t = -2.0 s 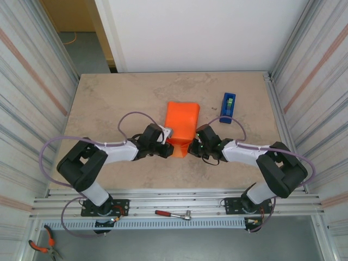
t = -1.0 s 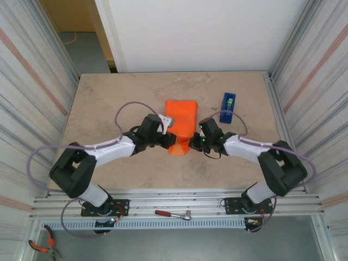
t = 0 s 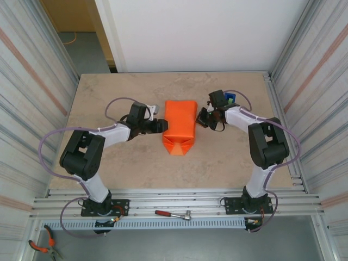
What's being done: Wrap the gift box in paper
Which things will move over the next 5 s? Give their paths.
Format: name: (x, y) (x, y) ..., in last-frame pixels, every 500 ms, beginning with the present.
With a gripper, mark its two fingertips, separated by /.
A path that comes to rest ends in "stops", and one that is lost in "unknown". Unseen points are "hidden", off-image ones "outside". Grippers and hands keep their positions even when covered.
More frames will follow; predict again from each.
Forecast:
gift box in orange wrapping paper: (180, 123) (175, 127) stops
robot's left gripper: (162, 126)/(168, 126) (160, 134)/(167, 134) (147, 123)/(163, 124) (140, 134)/(156, 136) (141, 143)/(158, 148) (139, 144)/(156, 148) (139, 144)/(156, 148) (139, 145)/(156, 149) (139, 145)/(156, 149) (143, 148)/(159, 152) (151, 159)/(161, 163)
robot's right gripper: (196, 122)/(197, 122) (191, 123)/(192, 124) (201, 124)/(204, 126) (194, 144)/(198, 145) (185, 154)/(189, 156) (183, 155)/(187, 156) (183, 155)/(187, 156) (185, 156)/(187, 157) (187, 156)/(187, 156) (186, 154)/(186, 154) (185, 150)/(185, 150)

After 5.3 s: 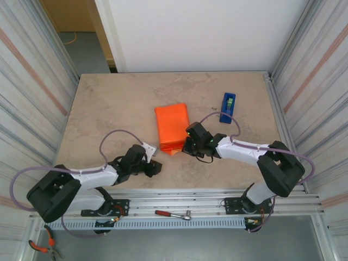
robot's left gripper: (158, 163)/(162, 165) (171, 163)/(173, 165) (175, 158)/(177, 159) (176, 148)/(178, 150) (174, 147)/(176, 149) (172, 144)/(175, 146) (158, 119)/(173, 128) (162, 120)/(173, 137) (165, 127)/(172, 145) (165, 124)/(172, 142) (168, 125)/(173, 139)
robot's right gripper: (185, 148)/(185, 148) (184, 148)/(185, 148) (184, 147)/(184, 147) (185, 147)/(190, 149) (190, 155)/(190, 155) (180, 146)/(181, 146) (180, 141)/(180, 141) (181, 140)/(181, 140) stops

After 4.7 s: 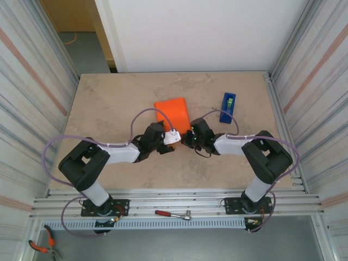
robot's right gripper: (182, 139)/(183, 139) (183, 139)/(183, 139) (188, 140)/(188, 140) (185, 140)/(185, 140) (187, 133)/(187, 133) (225, 112)/(230, 118) (234, 104)/(237, 110) (231, 104)/(233, 109) (230, 106)/(232, 110) stops

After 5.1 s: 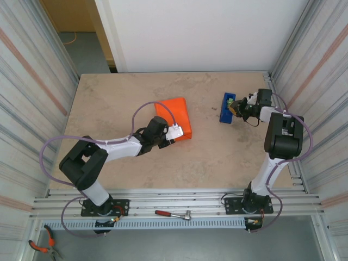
piece of clear tape: (228, 111) (228, 111) (228, 111) (228, 110) (227, 116) (227, 119) (225, 119) (223, 124) (210, 127) (198, 133) (187, 139)
robot's right gripper: (229, 106)/(230, 108) (230, 108)/(230, 108) (230, 106)/(230, 106) (230, 105)/(230, 106) (228, 114)/(228, 114) (228, 117)/(228, 117) (226, 117)/(226, 117) (224, 122)/(224, 122) (215, 121)/(215, 121) (194, 135)/(195, 135) (185, 139)/(186, 139)

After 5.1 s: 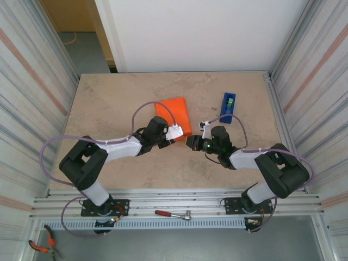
robot's right gripper: (184, 138)/(184, 138) (180, 138)/(181, 138) (180, 138)/(180, 138) (178, 135)/(178, 135) (177, 134)/(178, 134) (177, 134)/(178, 134) (177, 134)/(178, 134) (177, 134)/(179, 134) (177, 133)/(180, 134) stops

